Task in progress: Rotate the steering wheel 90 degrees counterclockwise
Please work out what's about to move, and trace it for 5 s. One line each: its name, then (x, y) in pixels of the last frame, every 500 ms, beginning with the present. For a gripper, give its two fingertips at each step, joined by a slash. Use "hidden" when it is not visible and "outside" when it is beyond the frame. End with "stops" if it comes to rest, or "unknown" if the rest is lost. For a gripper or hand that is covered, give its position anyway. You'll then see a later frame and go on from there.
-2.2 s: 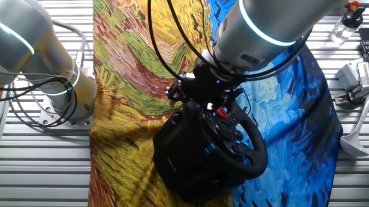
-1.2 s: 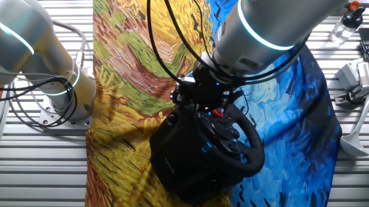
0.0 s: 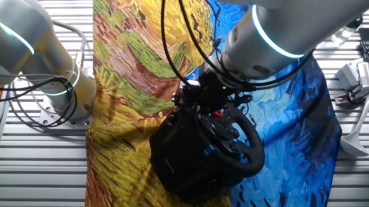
gripper: (178, 109)/(190, 113) (178, 112)/(190, 115) (178, 114)/(190, 116) (178, 118)/(189, 119) (178, 122)/(189, 122) (178, 124)/(189, 123) (177, 128)/(188, 127) (177, 130)/(188, 128) (178, 131)/(189, 129) (179, 135)/(189, 132) (183, 136)/(192, 133)

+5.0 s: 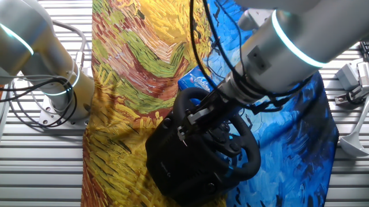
gripper: (183, 136)/(192, 133) (185, 138)/(194, 135) (185, 140)/(194, 137) (186, 143)/(195, 138) (187, 144)/(195, 139) (189, 146)/(196, 141) (190, 148)/(198, 142) (193, 151)/(200, 144) (194, 153)/(201, 146) (195, 155)/(202, 148) (197, 156)/(204, 148)

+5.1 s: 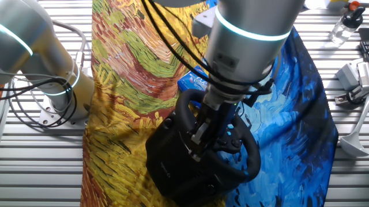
gripper: (198, 156)/(205, 149) (200, 158)/(207, 149) (200, 160)/(206, 151) (201, 161)/(207, 152) (200, 161)/(207, 152) (200, 161)/(207, 152) (202, 161)/(208, 152) stops

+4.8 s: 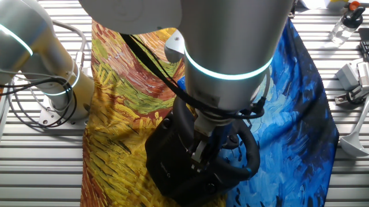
gripper: (203, 163)/(212, 149) (203, 161)/(213, 148) (202, 155)/(214, 143) (203, 148)/(216, 139) (204, 147)/(217, 140) (204, 148)/(217, 140) (203, 147)/(217, 140) (203, 144)/(217, 138) (204, 140)/(219, 136) (204, 136)/(219, 135) (206, 125)/(222, 126)

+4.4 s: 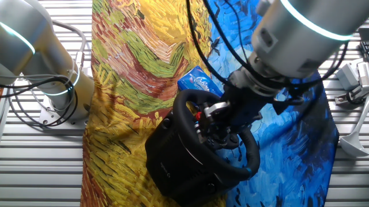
gripper: (203, 138)/(219, 136) (206, 127)/(221, 127) (206, 124)/(221, 127) stops

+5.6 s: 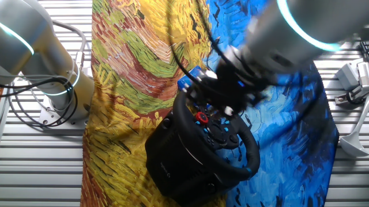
gripper: (190, 104)/(213, 116) (185, 93)/(206, 104) (180, 93)/(201, 103) (174, 96)/(194, 106) (171, 95)/(191, 106) (169, 94)/(189, 105) (170, 98)/(183, 105) (173, 101)/(182, 105) (173, 103)/(182, 107) (173, 104)/(182, 108) (174, 109)/(183, 111)

